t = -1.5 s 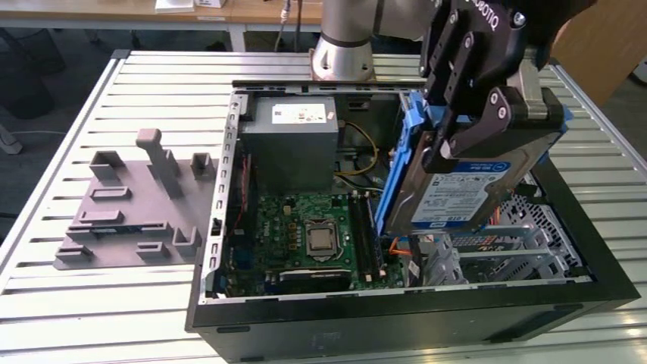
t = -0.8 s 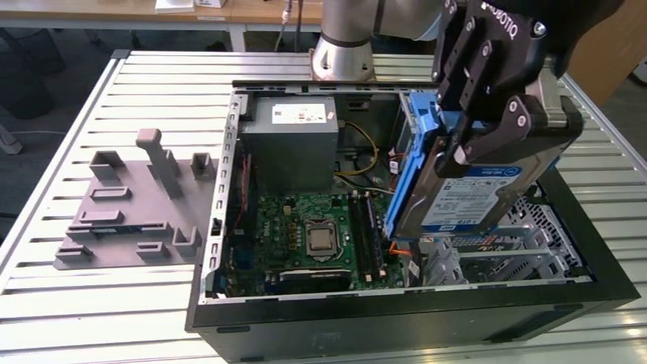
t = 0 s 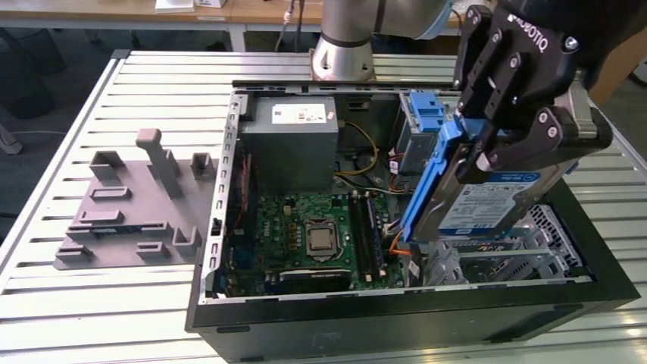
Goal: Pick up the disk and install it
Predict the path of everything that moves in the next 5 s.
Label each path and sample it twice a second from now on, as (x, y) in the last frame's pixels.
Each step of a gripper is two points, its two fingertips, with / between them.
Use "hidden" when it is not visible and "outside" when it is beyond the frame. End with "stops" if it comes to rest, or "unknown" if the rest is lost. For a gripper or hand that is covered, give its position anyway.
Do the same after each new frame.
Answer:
hard disk in blue caddy: (494, 180) (503, 181) (512, 182) (521, 182) (530, 183) (536, 184) (539, 185) (541, 186) (545, 188) (548, 190) (549, 192)
gripper: (458, 152)/(468, 177) (470, 152)/(481, 177) (481, 153)/(492, 177) (490, 154)/(502, 178) (497, 155)/(510, 179) (503, 156)/(516, 181) (506, 158)/(520, 182) (511, 159)/(526, 183) (519, 160)/(534, 184) stops

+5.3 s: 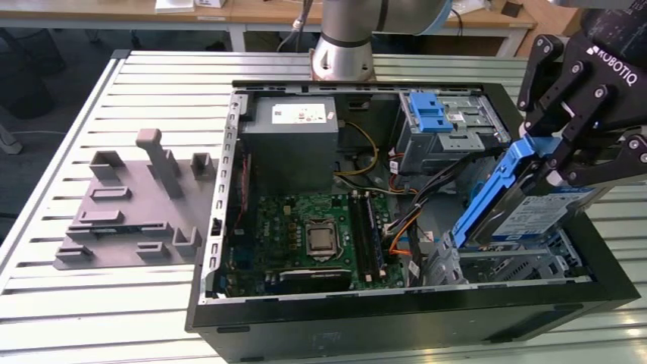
hard disk in blue caddy: (548, 193) (547, 195) (545, 196) (543, 199) (541, 201) (539, 203) (535, 207) (532, 210) (528, 214) (523, 219) (503, 238)
gripper: (519, 164)/(533, 188) (519, 166)/(533, 190) (519, 168)/(532, 192) (517, 171)/(530, 194) (516, 172)/(529, 196) (514, 174)/(528, 198) (512, 178)/(524, 201) (508, 182)/(521, 205) (505, 187)/(517, 210) (501, 192)/(513, 215) (497, 197)/(509, 220)

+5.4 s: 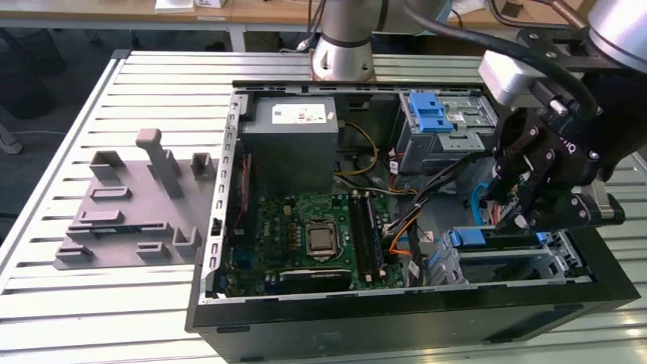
gripper: (494, 198)/(508, 227) (491, 202)/(504, 229) (492, 214)/(497, 224) (493, 221)/(493, 221) (492, 222)/(492, 223) (491, 223)/(491, 224) (492, 224)/(492, 224) (501, 223)/(502, 224) (512, 222)/(512, 222) (522, 220)/(522, 221) (530, 217)/(531, 217)

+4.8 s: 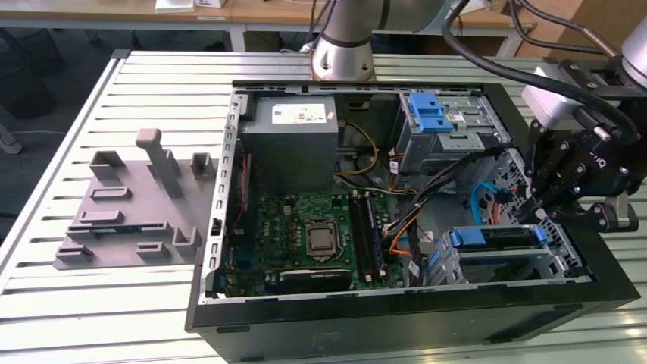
gripper: (528, 218)/(528, 219) (531, 214)/(531, 214) (530, 207)/(530, 208) (529, 202)/(529, 202) (531, 198)/(531, 199) (531, 196)/(531, 196) (531, 191)/(531, 191) (532, 187)/(533, 189) (528, 184)/(532, 192) (524, 181)/(529, 191) (526, 179)/(530, 189)

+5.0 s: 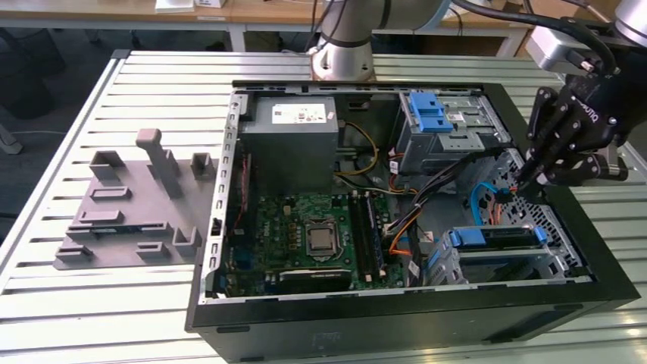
gripper: (526, 179)/(530, 189) (525, 181)/(530, 191) (523, 180)/(527, 190) (524, 184)/(528, 193) (525, 188)/(527, 192) (521, 189)/(523, 193) (523, 190)/(525, 194) (524, 193)/(527, 197) (526, 198)/(528, 202) (527, 201)/(529, 205) (523, 204)/(526, 209)

